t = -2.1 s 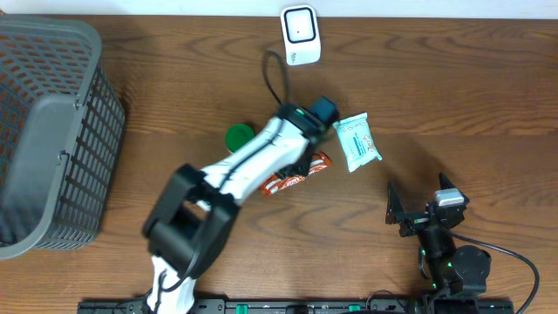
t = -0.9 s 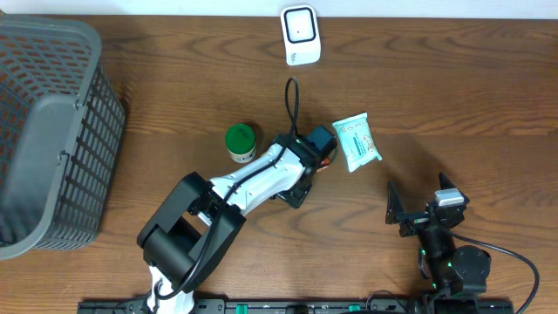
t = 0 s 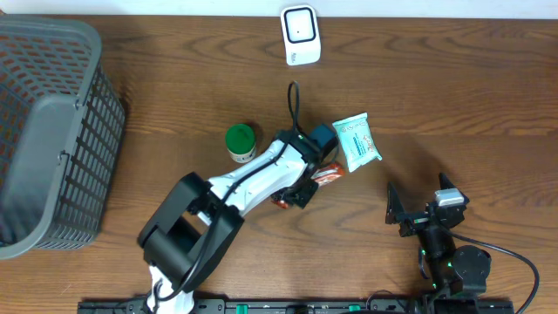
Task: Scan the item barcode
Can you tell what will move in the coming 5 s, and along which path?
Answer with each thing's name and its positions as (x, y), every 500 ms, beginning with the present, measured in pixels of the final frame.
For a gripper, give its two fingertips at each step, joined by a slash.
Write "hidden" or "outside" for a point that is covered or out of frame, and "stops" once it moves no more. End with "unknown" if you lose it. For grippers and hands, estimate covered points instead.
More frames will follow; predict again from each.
red snack bar: (308, 186) (317, 175) (310, 147) (314, 135) (324, 112) (328, 65) (306, 34) (294, 31) (300, 38) (302, 42) (310, 43)
robot's left gripper: (286, 198)/(287, 199) (309, 198)/(311, 199) (293, 166)/(295, 166) (295, 159)/(297, 159) (324, 121)/(326, 120) (337, 69)/(338, 68) (305, 46)/(305, 45) (308, 50)/(308, 49) (311, 57)/(311, 55) (314, 64)/(314, 63) (314, 61)/(314, 60)

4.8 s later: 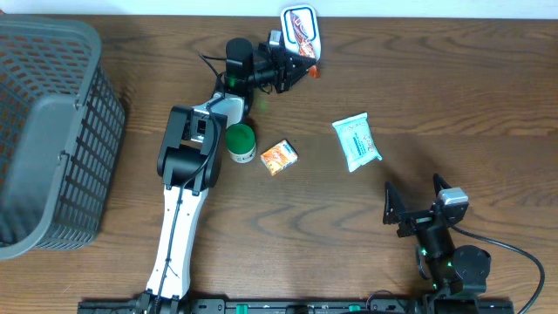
red snack bar: (303, 44) (321, 43) (338, 41) (358, 71) (384, 122) (409, 173) (419, 194) (419, 194) (421, 196) (454, 205) (507, 211)
robot's left gripper: (314, 61)/(314, 60) (313, 55)/(313, 54) (346, 57)/(346, 56) (354, 97)/(355, 96) (373, 141)/(374, 141) (357, 149)/(394, 170) (294, 72)/(340, 83) (249, 69)/(297, 74) (246, 77)/(294, 83) stops
robot's right gripper: (389, 183)/(431, 176) (389, 183)/(431, 176) (393, 178)/(435, 173) (426, 178)/(465, 184) (470, 188)/(519, 206) (465, 198)/(501, 222) (418, 168)/(450, 198) (398, 171)/(415, 209) (406, 185)/(414, 214) (433, 198)/(433, 199) (518, 207)/(518, 207)

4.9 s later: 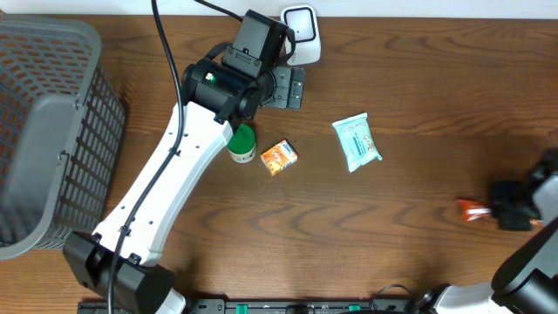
red snack bar: (497, 214) (548, 202) stops
mint green wipes packet: (357, 141) (357, 141) (357, 141) (357, 141) (357, 141) (357, 141) (357, 141) (358, 142) (357, 157) (351, 173) (349, 164)
robot's right gripper: (494, 212)/(494, 212) outside (531, 149)/(536, 191) (401, 124)/(426, 154) (368, 132)/(406, 141) (354, 149)/(394, 141) (345, 151)/(381, 139) (352, 142)/(364, 138) (352, 167)/(363, 167) (342, 176)/(343, 176) (344, 159)/(346, 164)

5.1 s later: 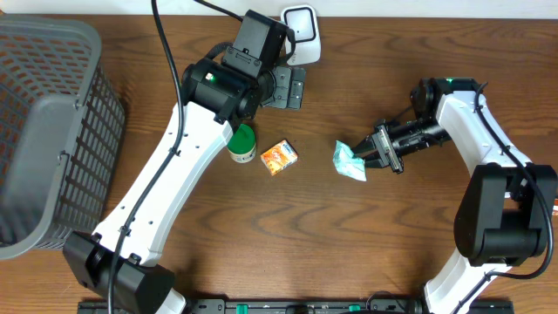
mint green wipes packet: (349, 162) (348, 152) (349, 142) (352, 133) (352, 135) (352, 133) (351, 116) (350, 99) (348, 89) (346, 84) (356, 68)
robot's right gripper: (344, 159)/(346, 164) (344, 151)/(345, 154) (344, 136)/(344, 139) (350, 132)/(350, 134) (350, 132)/(350, 135) (350, 136)/(351, 139) (346, 94)/(346, 96) (348, 93)/(347, 92) (344, 103)/(344, 101) (345, 86)/(346, 84) (356, 73)/(357, 69)

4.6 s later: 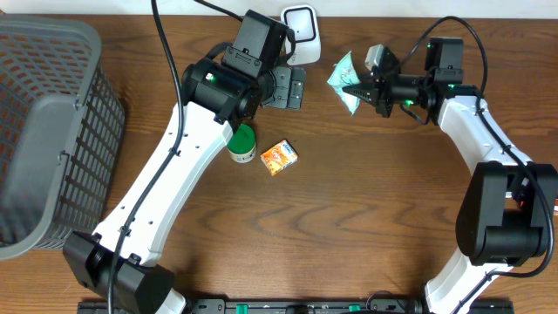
mint green wipes packet: (345, 83) (359, 65) (353, 53) (345, 55) (347, 59) (354, 82) (353, 107) (366, 114) (386, 108) (383, 109) (366, 117)
robot's right gripper: (343, 84)/(344, 81) (357, 69)/(357, 65) (349, 56)/(349, 53) (341, 60)/(342, 56) (349, 59)/(349, 55) (352, 82)/(352, 82) (350, 110)/(350, 110) (364, 111)/(364, 112) (395, 104)/(395, 105) (395, 105)/(395, 105) (370, 114)/(370, 114)

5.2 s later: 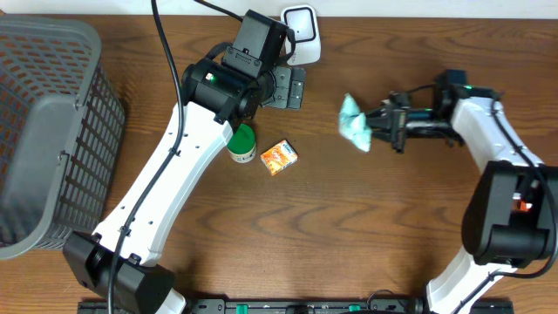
mint green wipes packet: (354, 123) (311, 161) (295, 210) (295, 210) (295, 210) (295, 210) (295, 211) (302, 195) (324, 133) (316, 108) (302, 100)
robot's left gripper: (246, 77)/(294, 83) (246, 77)/(294, 83) (246, 77)/(294, 83) (246, 77)/(294, 83) (239, 68)/(287, 74) (176, 63)/(227, 60) (139, 82)/(192, 75) (138, 89)/(192, 82) stops
robot's right gripper: (350, 123)/(350, 124) (321, 146)/(324, 159) (319, 142)/(332, 181) (331, 151)/(356, 184) (327, 156)/(354, 171) (313, 191)/(330, 203) (298, 209)/(305, 212) (313, 200)/(313, 200) (342, 117)/(342, 117) (331, 90)/(331, 90) (319, 109)/(319, 109)

